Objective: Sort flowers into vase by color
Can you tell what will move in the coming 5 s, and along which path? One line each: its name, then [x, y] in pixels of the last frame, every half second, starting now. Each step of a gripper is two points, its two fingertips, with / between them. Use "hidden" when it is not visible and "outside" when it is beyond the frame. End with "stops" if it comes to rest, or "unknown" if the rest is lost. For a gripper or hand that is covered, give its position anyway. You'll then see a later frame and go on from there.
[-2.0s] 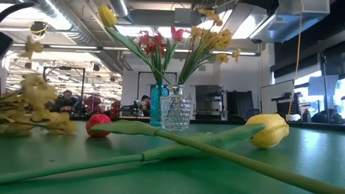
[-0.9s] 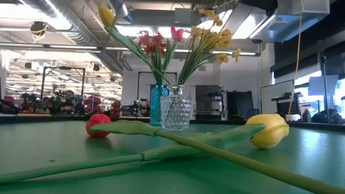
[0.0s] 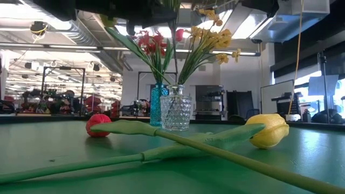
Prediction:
bunch of small yellow flowers: [172, 23] [179, 31] [182, 40] [181, 44] stops
yellow tulip: [136, 50] [136, 50] [135, 53] [133, 56] [127, 51] [118, 40] [110, 33] [102, 27] [106, 19] [132, 18] [81, 13]
robot's left gripper: [175, 17]/[175, 16] [180, 37]/[180, 37] [180, 46]/[182, 45] [175, 56]/[183, 52] [168, 51]/[177, 45] [159, 36]/[167, 28] [152, 29]/[157, 19] [141, 21]/[147, 11] [136, 13]/[142, 2] outside outside
robot's right gripper: outside/[242, 5] outside/[241, 6] outside/[242, 6] outside/[242, 6] outside/[242, 6] outside/[242, 6] outside/[242, 6] outside/[242, 8] outside/[243, 9] outside/[245, 11] [274, 5]/[263, 29]

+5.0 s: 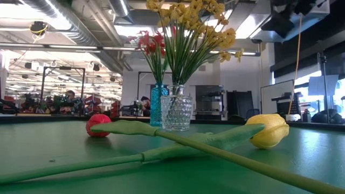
yellow tulip: [81, 13] [64, 23] [88, 18] hidden hidden hidden hidden hidden hidden hidden hidden
robot's left gripper: outside [94, 10]/outside [100, 1]/outside outside outside outside outside outside outside outside outside
robot's right gripper: [274, 5]/[263, 29] [288, 22]/[274, 48] [295, 25]/[277, 51] outside outside outside outside outside outside outside outside

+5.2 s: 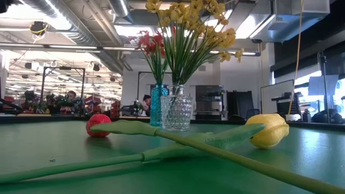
yellow tulip: hidden hidden hidden hidden hidden hidden hidden hidden hidden [141, 19] [149, 31]
robot's left gripper: outside outside outside outside outside outside outside outside outside outside [142, 14]/[142, 14]

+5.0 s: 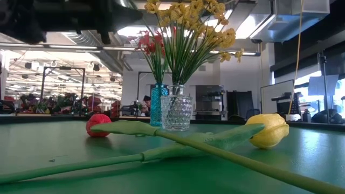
bunch of small yellow flowers: [183, 43] [184, 41] [186, 41] [188, 41] stops
yellow tulip: [149, 31] [150, 34] [150, 36] [149, 37] [149, 38] [144, 45] [138, 52] stops
bunch of small yellow flowers: [204, 52] [202, 54] [199, 55] [197, 55] [194, 56] [189, 56] [184, 56] stops
robot's left gripper: [142, 14]/[142, 14] [150, 31]/[150, 31] [167, 40]/[167, 40] [162, 61]/[165, 59] [156, 55]/[162, 50] [132, 64]/[136, 60] [123, 71]/[126, 65] [117, 67]/[119, 60] [120, 65]/[125, 59] [117, 70]/[125, 65] [119, 58]/[122, 47]
robot's right gripper: outside outside outside outside outside outside outside outside outside/[251, 8] outside outside

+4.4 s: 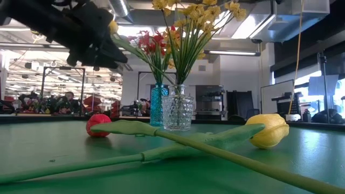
yellow tulip: [137, 53] [137, 53] [137, 53] [142, 49] [147, 45] [155, 44] [153, 43] [148, 41] [144, 40] stops
bunch of small yellow flowers: [183, 56] [183, 56] [183, 56] [183, 56] [183, 56] [193, 57] stops
robot's left gripper: [119, 67]/[127, 61] [118, 58]/[120, 46] [128, 56]/[133, 45] [139, 44]/[141, 39] [148, 34]/[148, 33] [157, 31]/[157, 31] [159, 33]/[159, 32] [156, 36]/[159, 28] [143, 30]/[148, 23] [137, 32]/[141, 24] [132, 13]/outside
robot's right gripper: outside/[251, 2] outside outside/[273, 0] stops

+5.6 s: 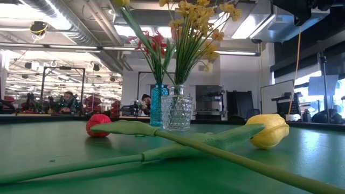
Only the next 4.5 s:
robot's left gripper: outside outside [68, 46]/[59, 20] [80, 68]/[73, 38] [102, 76]/[100, 30] [109, 93]/[115, 51] [93, 133]/[110, 103] [65, 147]/[82, 109] [80, 137]/[96, 103] [90, 135]/[108, 103]
robot's right gripper: outside/[272, 2] outside/[273, 3] outside/[272, 3] outside/[273, 14] [283, 8]/[273, 22] [285, 16]/[275, 29] stops

